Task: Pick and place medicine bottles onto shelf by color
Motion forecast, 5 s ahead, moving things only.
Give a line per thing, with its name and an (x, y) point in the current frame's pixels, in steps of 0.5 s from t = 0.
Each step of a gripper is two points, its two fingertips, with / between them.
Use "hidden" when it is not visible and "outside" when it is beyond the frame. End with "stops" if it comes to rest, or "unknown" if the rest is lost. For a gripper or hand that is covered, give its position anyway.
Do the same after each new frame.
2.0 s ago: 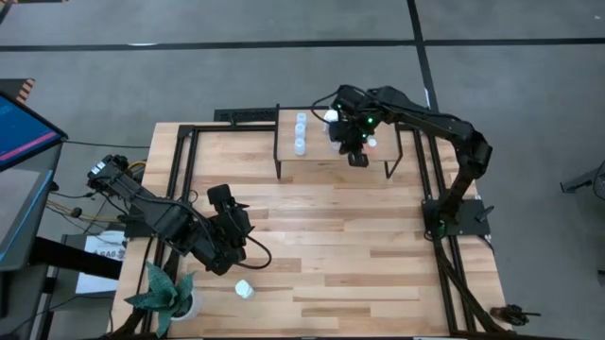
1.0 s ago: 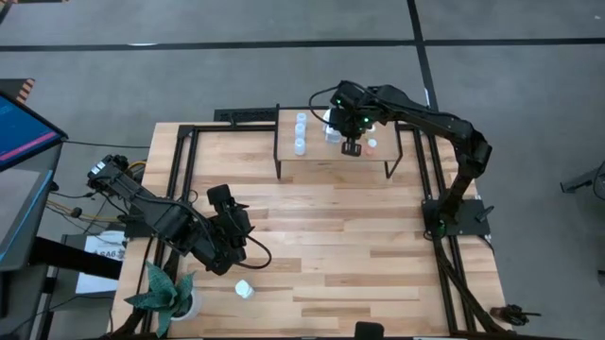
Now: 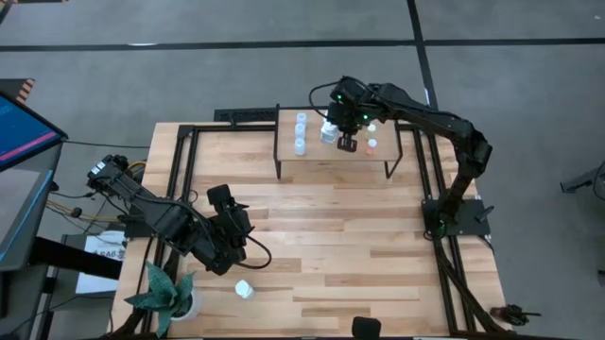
robot's left gripper: (249, 207)/(254, 225) (249, 208)/(253, 226) (249, 208)/(253, 226) (249, 208)/(253, 226) (249, 208)/(253, 226) (256, 237)/(258, 256) (254, 264)/(255, 284) (248, 278)/(246, 298) (248, 280)/(244, 299) (246, 284)/(242, 297) (261, 271)/(260, 281)
robot's right gripper: (338, 129)/(338, 128) (344, 134)/(344, 134) (329, 144)/(329, 144) (334, 135)/(334, 135) (340, 134)/(340, 134) (371, 171)/(371, 171) (409, 199)/(409, 199) (415, 208)/(415, 207) stops

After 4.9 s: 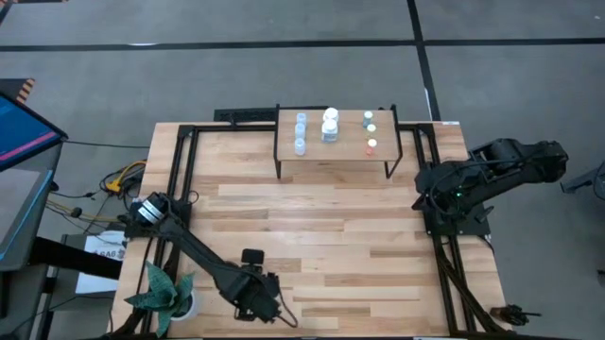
white square medicine bottle: hidden hidden (315, 151) (324, 162) (328, 207) hidden hidden hidden hidden (320, 229) (319, 227)
robot's left gripper: (254, 277)/(253, 287) (303, 209)/(305, 219) (310, 140)/(312, 149) (318, 148)/(319, 156) (324, 198)/(324, 207) (319, 226)/(318, 234) (319, 220)/(318, 236) (299, 208)/(300, 226) (272, 190)/(274, 209) (245, 184)/(250, 202) (240, 185)/(246, 203)
robot's right gripper: (413, 210)/(413, 210) (414, 210)/(414, 210) (414, 210)/(414, 210) (409, 207)/(409, 207) (400, 210)/(400, 210) (399, 211)/(399, 211) (399, 212)/(399, 211) (400, 212)/(400, 212) (367, 228)/(365, 222) (351, 237)/(349, 221) (334, 232)/(333, 216)

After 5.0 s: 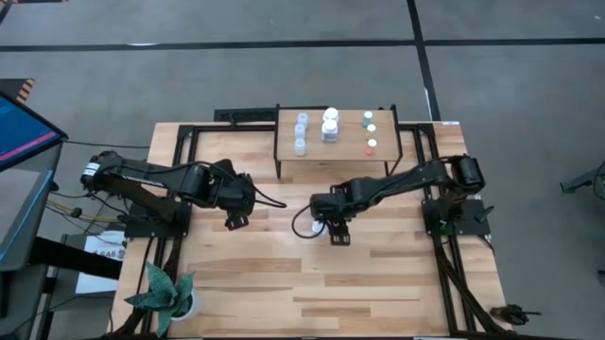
white square medicine bottle: (319, 227) (318, 227) (317, 228) (317, 229) (317, 228) (316, 226) (320, 203) (330, 159) (333, 144) (330, 146) (328, 147)
robot's right gripper: (334, 232)/(333, 216) (320, 236)/(320, 221) (318, 236)/(316, 220) (319, 238)/(316, 222) (317, 236)/(315, 220) (314, 235)/(312, 222) (317, 218)/(317, 208) (333, 165)/(334, 154) (335, 148)/(336, 138) stops

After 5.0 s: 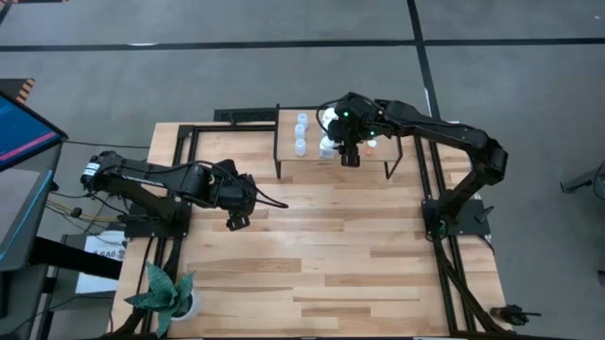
robot's left gripper: (244, 185)/(248, 203) (244, 185)/(249, 203) (244, 185)/(249, 203) (245, 186)/(250, 204) (245, 186)/(250, 204) (245, 186)/(250, 204) (245, 186)/(250, 203) (233, 178)/(238, 197) (239, 180)/(245, 197) (243, 186)/(246, 204) (238, 184)/(242, 201)
robot's right gripper: (334, 149)/(334, 134) (337, 143)/(338, 128) (332, 170)/(331, 156) (315, 165)/(315, 158) (322, 157)/(323, 151) (325, 156)/(326, 151) (325, 158)/(326, 152) (355, 174)/(356, 167) (394, 195)/(394, 189) (398, 201)/(397, 195) (387, 205)/(386, 199)

